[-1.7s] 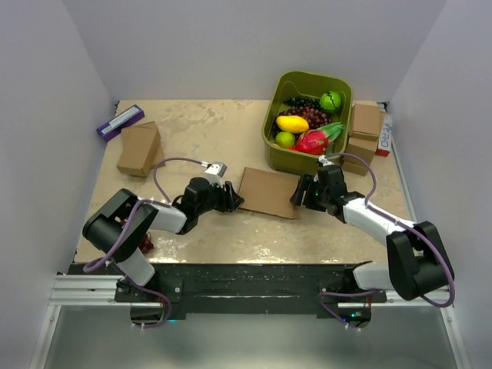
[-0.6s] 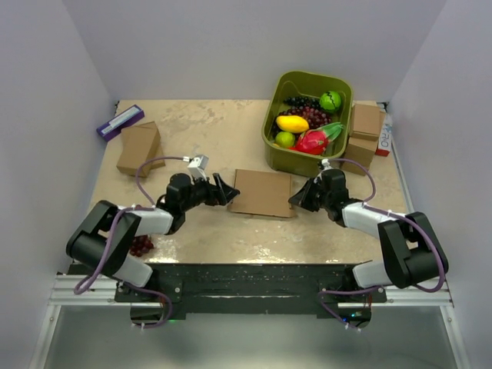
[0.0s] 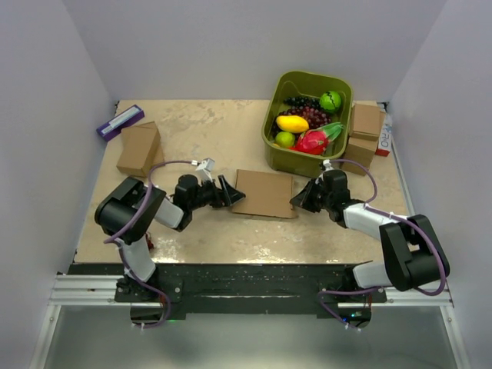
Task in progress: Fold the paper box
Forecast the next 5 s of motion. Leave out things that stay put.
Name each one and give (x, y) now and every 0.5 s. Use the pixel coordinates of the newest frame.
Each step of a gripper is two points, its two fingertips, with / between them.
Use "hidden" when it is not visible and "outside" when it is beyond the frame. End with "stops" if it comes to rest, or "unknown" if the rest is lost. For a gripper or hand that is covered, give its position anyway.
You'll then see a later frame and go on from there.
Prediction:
flat brown cardboard box: (264, 194) (266, 192) (264, 194) (261, 197) (254, 200) (251, 202) (255, 199) (262, 194) (258, 206) stops
robot's left gripper: (233, 194)/(244, 194) (241, 195)/(247, 194) (247, 193)/(250, 192) (237, 196)/(241, 194) (229, 201)/(233, 198) (224, 202)/(227, 200) (195, 177)/(210, 177) (194, 172)/(209, 179) (209, 177)/(222, 189) (212, 179)/(224, 190) (214, 181)/(226, 193)
robot's right gripper: (293, 201)/(293, 201) (293, 201)/(294, 201) (286, 197)/(304, 198) (242, 216)/(261, 201) (235, 222)/(252, 206) (248, 216)/(257, 208) (249, 211)/(257, 203) (263, 199)/(269, 192) (258, 208)/(265, 199) (256, 201)/(270, 184) (267, 199)/(286, 185)

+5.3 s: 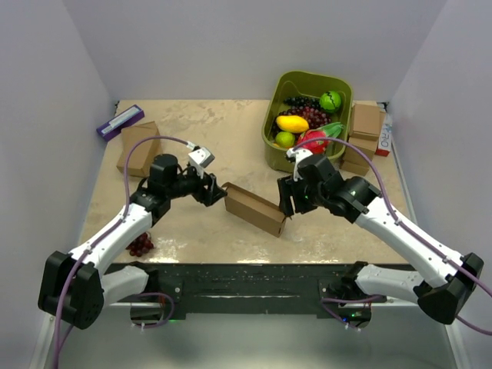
flat brown cardboard box: (255, 209) (255, 209) (255, 209) (255, 209) (256, 210) (260, 211) (262, 212) (263, 213) (264, 214) (265, 214) (265, 218)
robot's left gripper: (216, 181)/(227, 192) (220, 183)/(228, 192) (221, 182)/(227, 189) (223, 183)/(227, 188) (227, 185)/(228, 186) (232, 186)/(232, 186) (236, 186)/(236, 186) (237, 187)/(237, 187) (239, 189)/(239, 189) (236, 193)/(236, 193) (237, 197)/(237, 197)
robot's right gripper: (280, 207)/(298, 201) (285, 217)/(299, 214) (286, 214)/(294, 213) (286, 214)/(291, 214) (287, 214)/(291, 214) (288, 215)/(291, 215) (292, 216)/(293, 216) (293, 217)/(293, 217) (295, 215)/(296, 215) (297, 210)/(297, 210) (299, 209)/(299, 209)

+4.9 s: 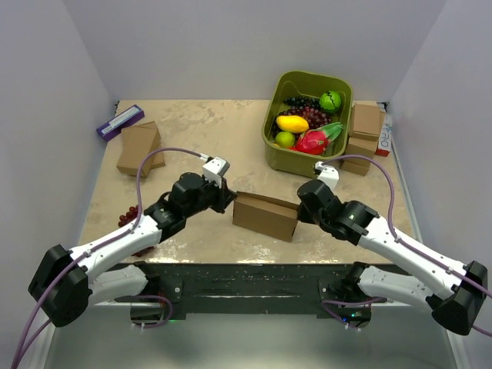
flat brown cardboard box: (266, 217) (263, 222) (260, 233) (259, 243) (260, 244) (260, 245) (259, 246) (258, 247) (257, 249) stops
robot's left gripper: (236, 196)/(236, 196) (236, 197)/(236, 197) (235, 205)/(235, 205) (235, 213)/(235, 213) (235, 214)/(235, 214) (236, 214)/(236, 214) (235, 216)/(235, 216) (233, 213)/(242, 220) (228, 210)/(240, 215) (230, 208)/(240, 211) (230, 216)/(242, 220)
robot's right gripper: (299, 209)/(299, 209) (298, 212)/(298, 212) (296, 224)/(296, 224) (287, 223)/(303, 225) (268, 221)/(291, 214) (254, 232)/(272, 215) (256, 232)/(265, 223) (255, 232)/(262, 225) (255, 231)/(261, 226) (256, 230)/(259, 228) (255, 241)/(266, 230)

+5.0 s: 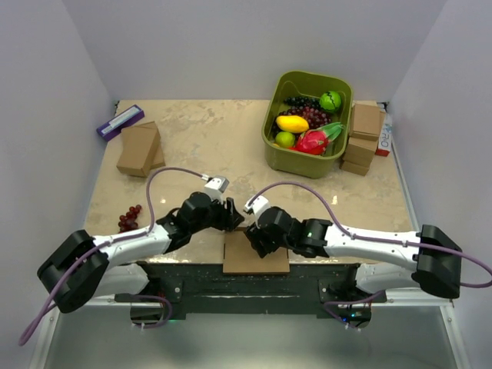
flat brown cardboard box: (256, 251) (255, 251) (256, 254) (259, 254) (262, 245) (263, 242) stops
robot's left gripper: (232, 213)/(243, 217) (244, 212)/(252, 216) (243, 230)/(250, 233) (253, 233)/(258, 236) (262, 249)/(266, 252) (243, 194)/(252, 198) (234, 207)/(243, 210) (236, 213)/(243, 216) (247, 219)/(253, 223) (236, 192)/(251, 198) (230, 216)/(244, 223)
robot's right gripper: (253, 246)/(265, 233) (241, 294)/(249, 285) (254, 288)/(259, 284) (257, 281)/(259, 280) (260, 268)/(262, 267) (264, 264)/(266, 263) (246, 269)/(247, 268) (243, 264)/(243, 264) (243, 265)/(243, 265) (234, 248)/(253, 237) (275, 228)/(299, 228)

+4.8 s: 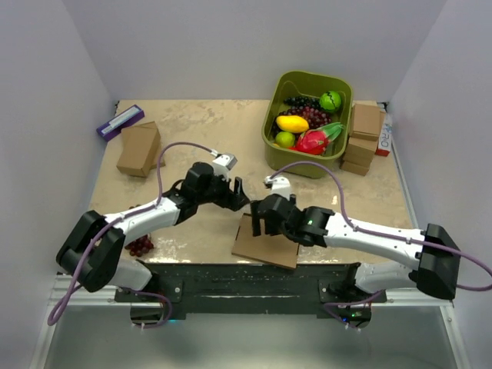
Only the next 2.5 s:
flat brown cardboard box: (266, 241) (266, 241) (265, 232) (259, 212) (258, 208) (258, 208)
robot's left gripper: (233, 193)/(249, 200) (232, 228)/(243, 233) (239, 223)/(244, 224) (231, 190)/(247, 194) (177, 148)/(201, 148) (163, 142)/(190, 143)
robot's right gripper: (253, 225)/(277, 220) (278, 234)/(302, 237) (278, 234)/(297, 237) (265, 204)/(289, 207) (307, 151)/(332, 158) (321, 142)/(348, 149)

